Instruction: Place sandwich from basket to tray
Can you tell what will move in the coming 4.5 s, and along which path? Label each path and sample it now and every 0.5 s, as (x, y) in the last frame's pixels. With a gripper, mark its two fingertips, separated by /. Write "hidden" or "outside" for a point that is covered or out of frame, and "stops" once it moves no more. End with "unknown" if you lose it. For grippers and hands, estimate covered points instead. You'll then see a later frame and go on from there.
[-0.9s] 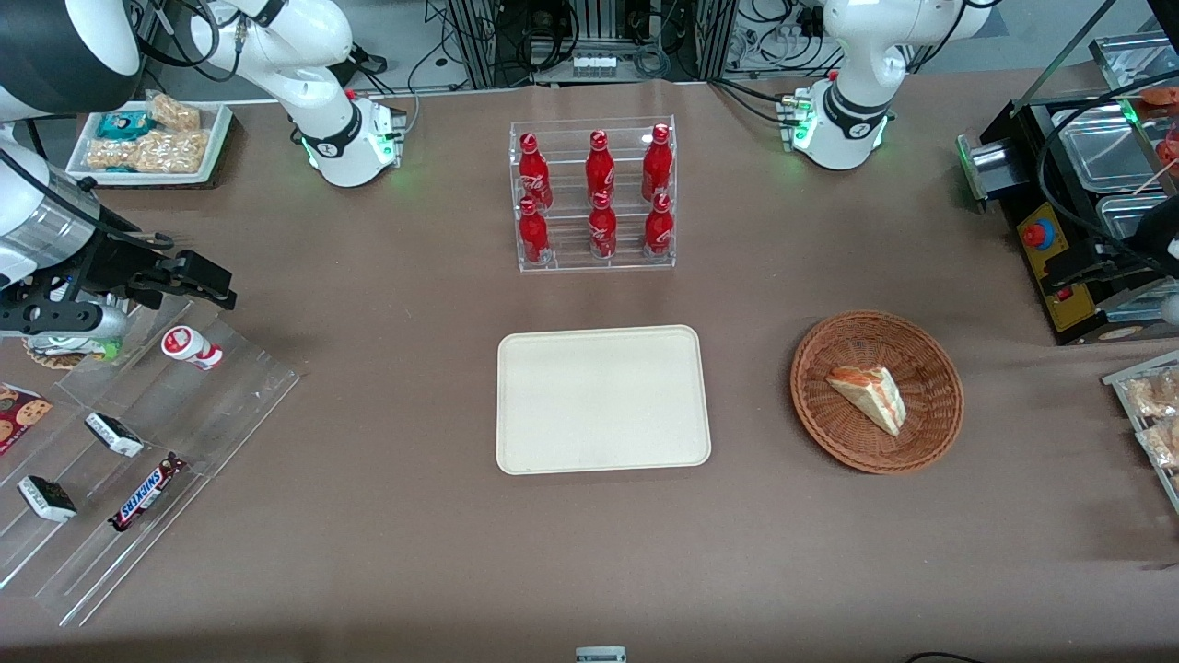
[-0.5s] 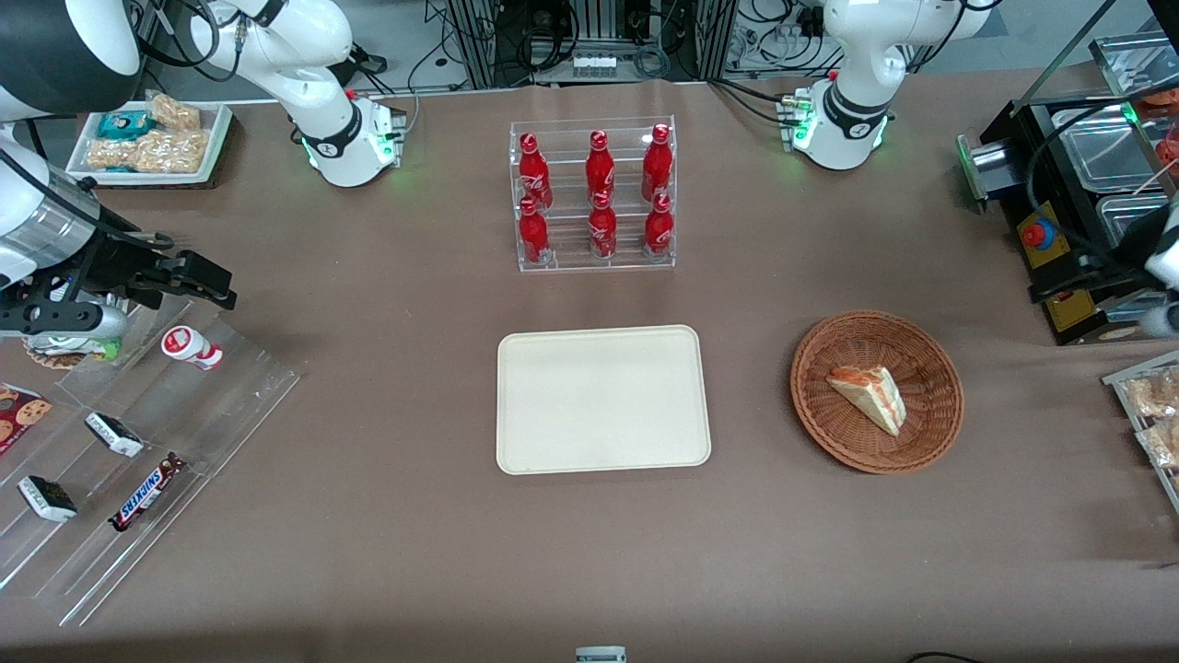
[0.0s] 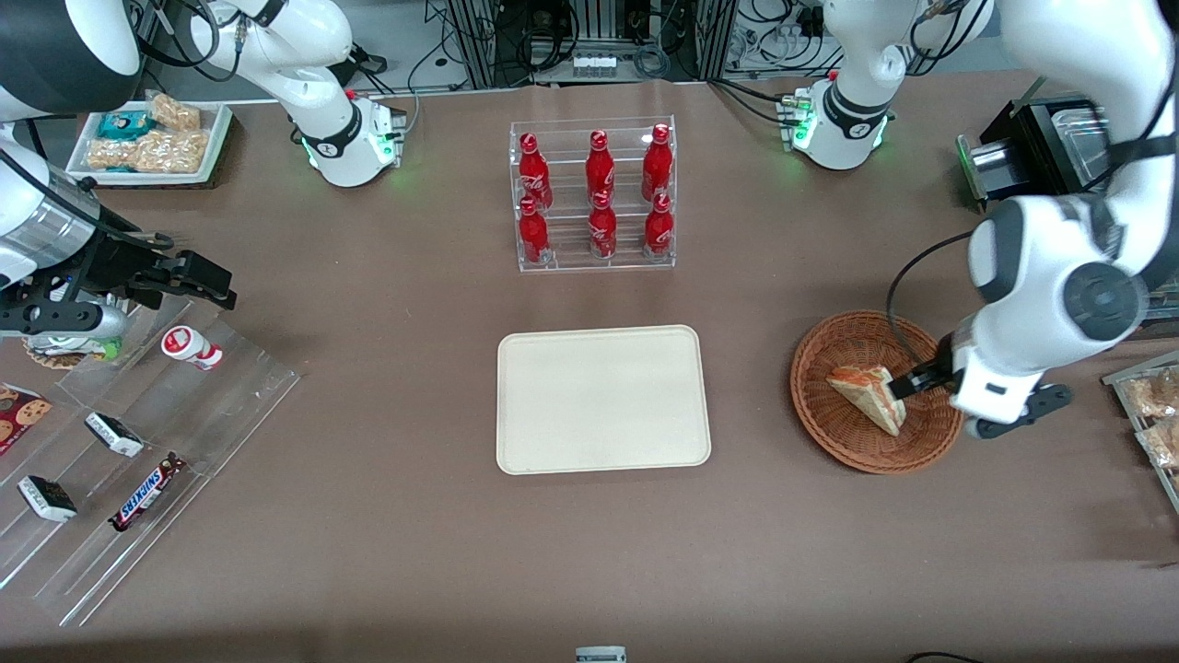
triangular sandwich: (871, 396) (871, 396) (846, 394) (769, 387) (696, 382) (660, 390) (623, 397) (604, 402) stops
gripper: (898, 390)/(949, 365) (872, 399)/(913, 367) (864, 396)/(887, 376) (881, 381)/(893, 372) (672, 353)/(681, 351) (613, 380)/(622, 380) (588, 393)/(623, 392) (719, 396)/(779, 369) (936, 334)/(998, 309) (993, 281)/(1063, 269)

